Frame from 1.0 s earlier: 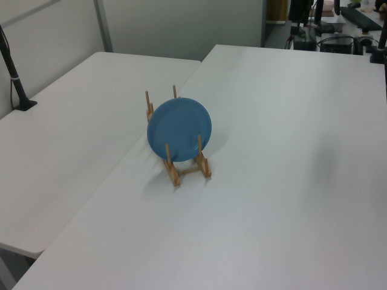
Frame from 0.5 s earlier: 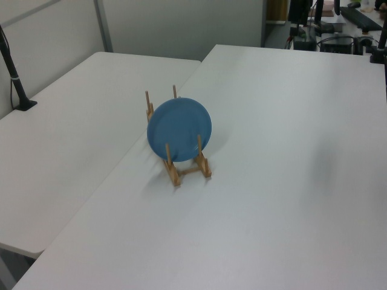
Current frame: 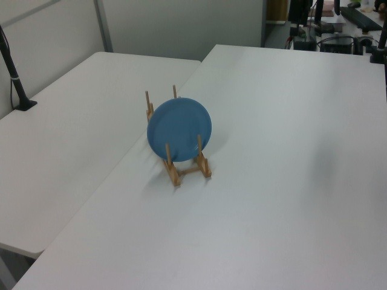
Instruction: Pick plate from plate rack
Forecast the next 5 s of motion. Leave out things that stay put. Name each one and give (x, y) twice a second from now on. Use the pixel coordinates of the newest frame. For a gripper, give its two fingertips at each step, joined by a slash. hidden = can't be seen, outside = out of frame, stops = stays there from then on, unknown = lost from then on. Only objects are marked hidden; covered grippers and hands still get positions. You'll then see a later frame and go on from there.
blue plate: (180, 130) (180, 130) (180, 130) (180, 130) (180, 130) (180, 130) (180, 130) (176, 125) (173, 116) (190, 86) (251, 71)
gripper: (302, 25)/(293, 36) (302, 26)/(293, 36) (297, 28)/(296, 38) (279, 22)/(280, 34) (230, 49)/(227, 62) (207, 84)/(200, 100) (198, 103)/(193, 113) (194, 102)/(192, 105) (192, 96)/(191, 97) (210, 66)/(209, 67) (263, 47)/(262, 48)

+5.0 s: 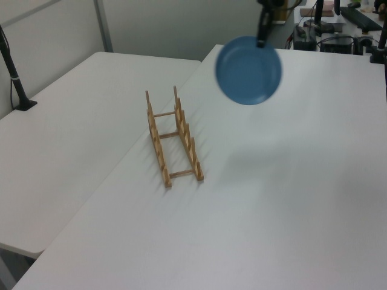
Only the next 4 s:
blue plate: (249, 71) (289, 76) (300, 96) (296, 113) (296, 119) stops
gripper: (260, 48)/(260, 48) (295, 52)/(295, 52) (301, 80)/(301, 81) (297, 100)/(297, 101) (297, 99)/(297, 101) (297, 66)/(293, 70) (307, 38)/(296, 42) (314, 27)/(297, 30) (299, 21)/(287, 28)

